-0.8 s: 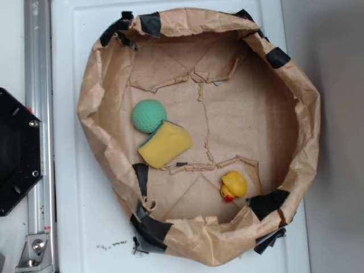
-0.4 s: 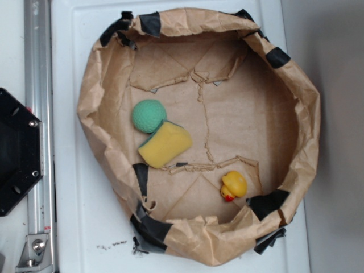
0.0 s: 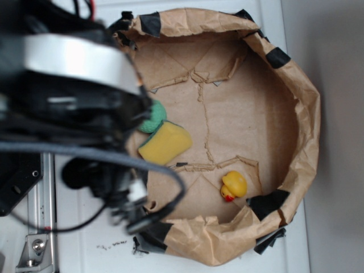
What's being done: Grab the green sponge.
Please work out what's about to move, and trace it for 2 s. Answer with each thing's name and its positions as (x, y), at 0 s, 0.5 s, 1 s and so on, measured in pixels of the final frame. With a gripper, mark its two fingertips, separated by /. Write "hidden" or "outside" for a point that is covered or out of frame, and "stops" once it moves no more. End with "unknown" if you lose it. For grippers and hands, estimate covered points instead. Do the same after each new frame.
black robot gripper: (104, 109)/(98, 164) (143, 119)/(132, 165) (176, 126)/(162, 165) (198, 129)/(187, 164) (220, 131)/(211, 162)

